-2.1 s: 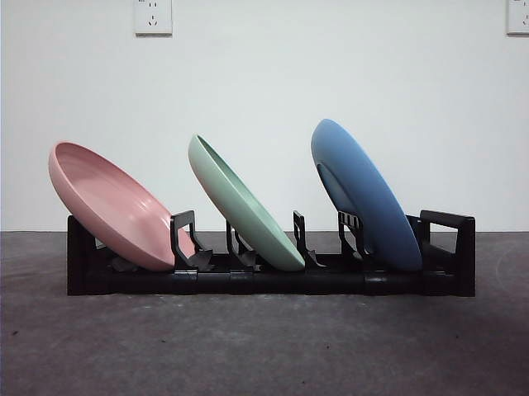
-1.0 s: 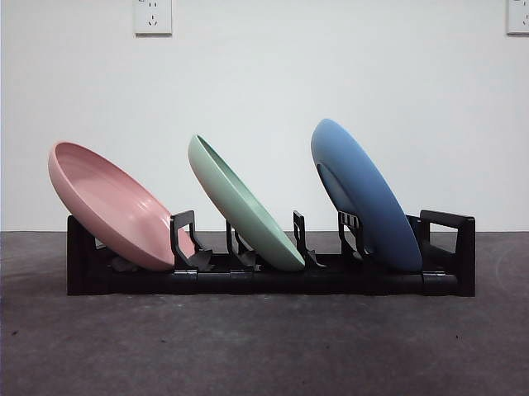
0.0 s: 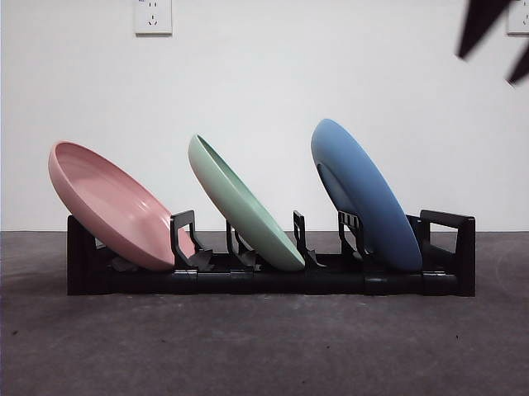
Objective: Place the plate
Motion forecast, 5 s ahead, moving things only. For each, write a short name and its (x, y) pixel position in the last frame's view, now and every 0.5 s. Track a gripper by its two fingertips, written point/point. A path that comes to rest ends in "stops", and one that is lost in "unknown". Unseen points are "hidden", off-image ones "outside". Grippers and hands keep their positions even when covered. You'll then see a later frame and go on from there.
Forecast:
blue plate: (366, 195) (366, 195) (366, 195) (363, 182) (356, 111) (372, 40) (388, 39) (343, 175) (294, 297) (266, 344) (264, 346)
right gripper: (460, 58)/(510, 83) (346, 57)/(391, 76) (310, 127)/(346, 134) (315, 128)/(330, 124) (307, 89)/(322, 84) outside outside (311, 162)/(336, 150) (235, 324)/(263, 304) (169, 387)/(196, 367) (247, 70)/(284, 90)

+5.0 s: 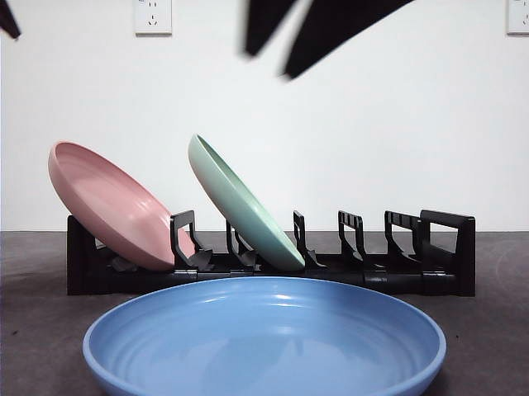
blue plate: (264, 346) (264, 346) (264, 346) (264, 346) (264, 346) (264, 346) (264, 346) (264, 346) (264, 346) (264, 346) (240, 348)
pink plate: (121, 206) (121, 206) (121, 206) (108, 169) (82, 121) (52, 79) (31, 130) (81, 221) (153, 264) (234, 318) (234, 333)
left gripper: (0, 64)/(18, 38) (37, 116)/(96, 92) (53, 158)/(88, 152) (46, 129)/(59, 133) outside outside outside outside (8, 246)/(24, 239) (86, 296)/(103, 290) (93, 282)/(142, 260)
right gripper: (250, 55)/(288, 78) (310, 0)/(349, 7) (313, 0)/(351, 8) (343, 5)/(380, 22) (386, 22)/(426, 36) (429, 44)/(476, 46) (436, 47)/(483, 48) (436, 47)/(483, 48) (436, 47)/(483, 48) (438, 48)/(486, 49) (442, 50)/(489, 50)

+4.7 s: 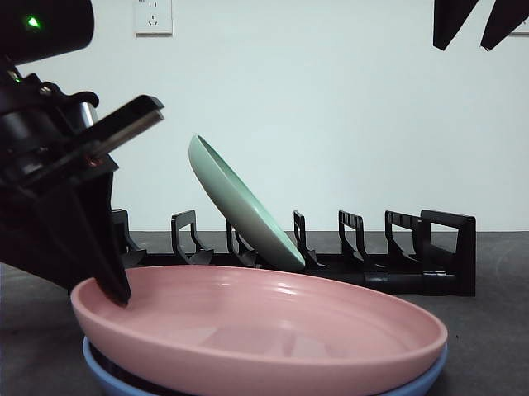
blue plate: (264, 346) (229, 349) (222, 349) stops
pink plate: (259, 331) (224, 334) (216, 335) stops
green plate: (245, 205) (245, 205) (245, 205) (245, 205) (245, 205) (245, 205) (247, 201) (212, 93) (241, 69) (213, 156) (196, 238)
left gripper: (107, 310)/(125, 305) (87, 270)/(149, 241) (42, 186)/(119, 167) outside outside outside outside outside outside outside outside
right gripper: (439, 49)/(487, 49) (443, 51)/(490, 51) (424, 43)/(471, 49) (291, 45)/(334, 63) (203, 115)/(243, 128) (177, 163)/(221, 169) (194, 165)/(211, 158) (168, 44)/(187, 37) (197, 46)/(217, 35) (161, 154)/(184, 136) (134, 259)/(161, 234)

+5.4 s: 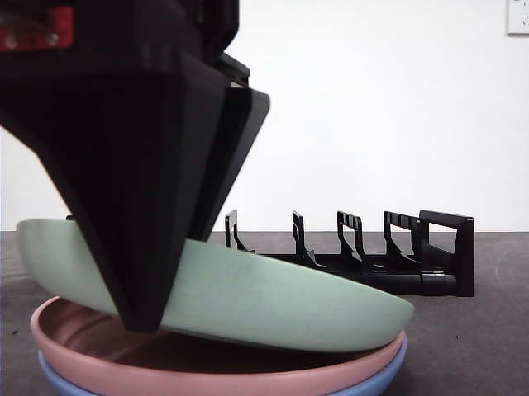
green plate: (213, 288) (220, 319) stops
right gripper: (142, 331)/(169, 302) (7, 203)/(87, 240) (332, 74)/(370, 80) (473, 88)/(484, 91) (465, 78)/(470, 81) (447, 59)/(452, 61) (440, 41)/(444, 43) (437, 26)/(441, 28) outside outside outside

